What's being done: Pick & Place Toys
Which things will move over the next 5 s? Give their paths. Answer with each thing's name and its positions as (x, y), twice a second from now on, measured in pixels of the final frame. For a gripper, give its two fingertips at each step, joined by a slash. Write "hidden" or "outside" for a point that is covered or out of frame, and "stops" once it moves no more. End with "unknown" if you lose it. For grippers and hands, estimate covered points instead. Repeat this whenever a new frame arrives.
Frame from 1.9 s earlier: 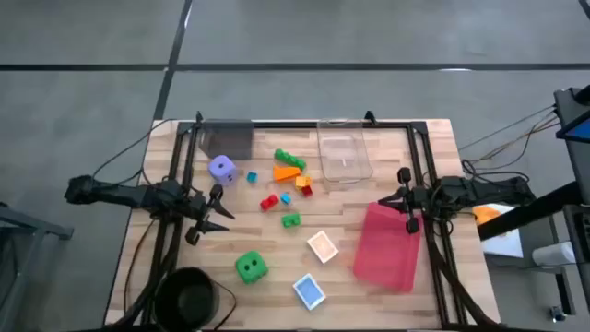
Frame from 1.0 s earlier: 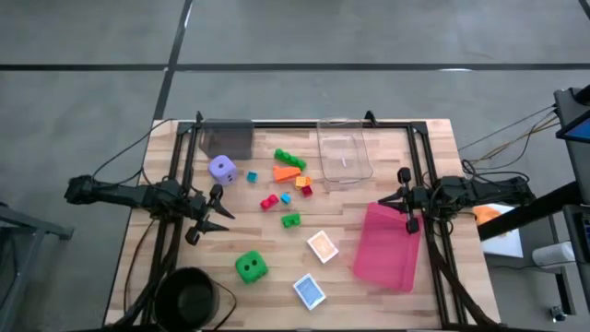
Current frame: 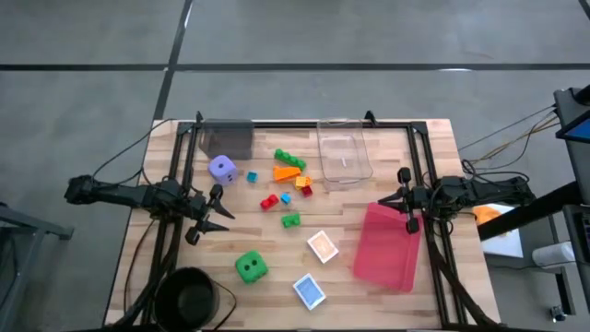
robot's left gripper: (235, 219)/(229, 230) (235, 219)/(229, 230) (236, 214)/(232, 225) (237, 195)/(236, 206) (237, 192)/(237, 202) (237, 193)/(237, 203) (237, 193)/(238, 203) (237, 192)/(238, 202) (236, 186)/(238, 198) (236, 182)/(239, 203) (237, 184)/(241, 204)
robot's right gripper: (378, 203)/(378, 203) (377, 203)/(377, 203) (378, 203)/(378, 203) (378, 202)/(378, 202) (388, 192)/(388, 192) (389, 193)/(389, 193) (374, 193)/(374, 193) (366, 197)/(366, 197) (351, 206)/(351, 193) (331, 223)/(334, 202) (323, 240)/(328, 219)

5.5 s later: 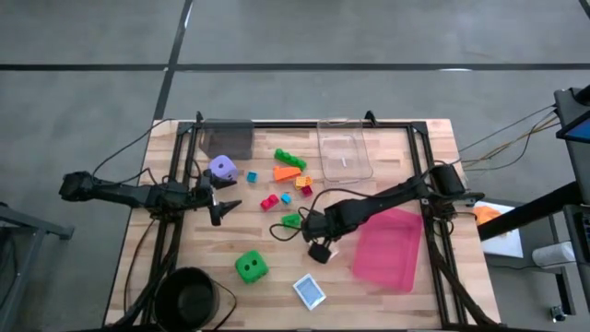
orange card deck: (323, 246) hidden hidden hidden hidden (292, 240) (301, 218) (310, 196) (332, 158) (338, 148) (337, 152)
robot's right gripper: (317, 248)/(328, 230) (315, 255)/(327, 237) (318, 258)/(329, 239) (321, 256)/(327, 241) (313, 249)/(317, 232) (287, 263)/(286, 243) (293, 258)/(292, 239) (304, 216)/(308, 197) (330, 166)/(339, 152) (336, 158)/(346, 146) (330, 158)/(341, 144)

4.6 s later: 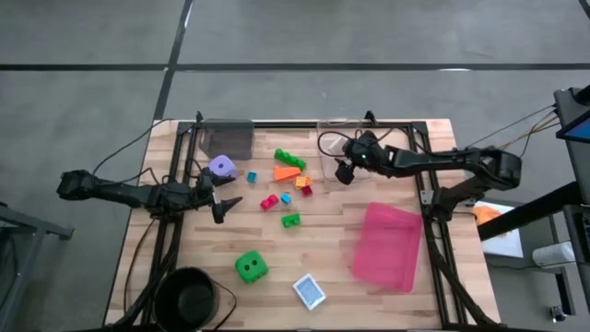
orange card deck: (338, 148) (337, 153) (336, 157) stops
blue card deck: (309, 291) (309, 291) (309, 291) (309, 291) (309, 291) (309, 291) (309, 291) hidden hidden hidden (274, 310)
robot's right gripper: (335, 158)/(344, 146) (330, 157)/(339, 144) (318, 187)/(324, 173) (312, 260)/(317, 238) (307, 297)/(314, 274) (301, 301)/(309, 279) (299, 302)/(309, 281) (308, 293)/(318, 272) (315, 286)/(317, 281) (307, 278)/(308, 275) (272, 306)/(271, 303)

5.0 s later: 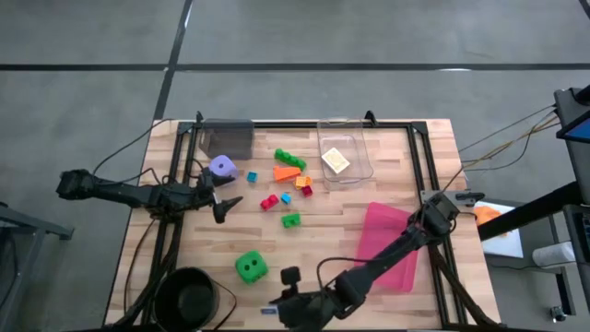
blue card deck: (274, 310) (275, 295) (299, 226) (330, 155) hidden hidden hidden (357, 170) stops
robot's left gripper: (235, 179)/(242, 198) (235, 179)/(242, 198) (235, 179)/(242, 198) (235, 179)/(242, 198) (235, 179)/(242, 198) (235, 179)/(242, 198) (237, 176)/(243, 197) (241, 176)/(245, 197) (248, 171)/(257, 192) (229, 160)/(243, 178) (228, 165)/(244, 179)
robot's right gripper: (270, 308)/(270, 305) (269, 299)/(268, 296) (293, 223)/(293, 220) (328, 157)/(329, 155) (333, 154)/(334, 152) (325, 156)/(335, 145) (306, 190)/(308, 169) (312, 227)/(310, 205) (327, 218)/(327, 197) stops

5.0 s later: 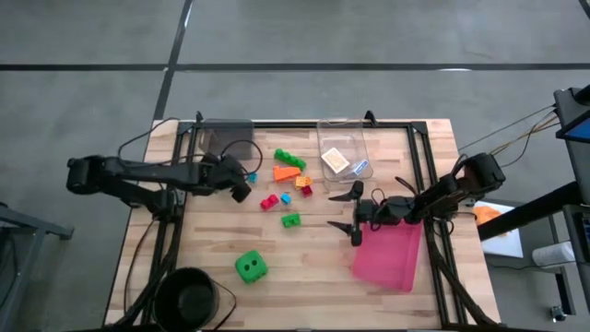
purple die: hidden hidden (222, 170) (222, 170) (224, 168) (232, 158) (240, 148) (234, 144) (243, 143) stops
robot's left gripper: (228, 165)/(244, 179) (217, 165)/(233, 179) (218, 167)/(230, 179) (221, 172)/(226, 176) (223, 175)/(227, 179) (237, 169)/(240, 172) (230, 152)/(231, 152) (219, 141)/(220, 141) (222, 135)/(223, 136) (240, 149)/(245, 155) (254, 187)/(252, 205)

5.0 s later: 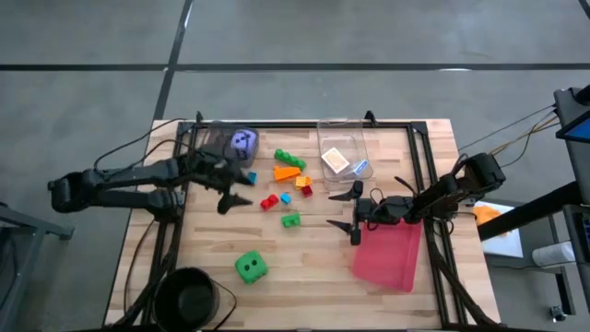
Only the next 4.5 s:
green die: (251, 267) (251, 267) (251, 267) (251, 267) (251, 267) (253, 267) (262, 256) (275, 233) (273, 197) (258, 160)
robot's left gripper: (254, 187)/(252, 205) (250, 216)/(247, 238) (245, 244)/(245, 263) (247, 250)/(250, 269) (247, 257)/(248, 264) (249, 259)/(249, 261) (254, 244)/(254, 244) (266, 226)/(266, 226) (267, 192)/(267, 192) (252, 161)/(252, 161)

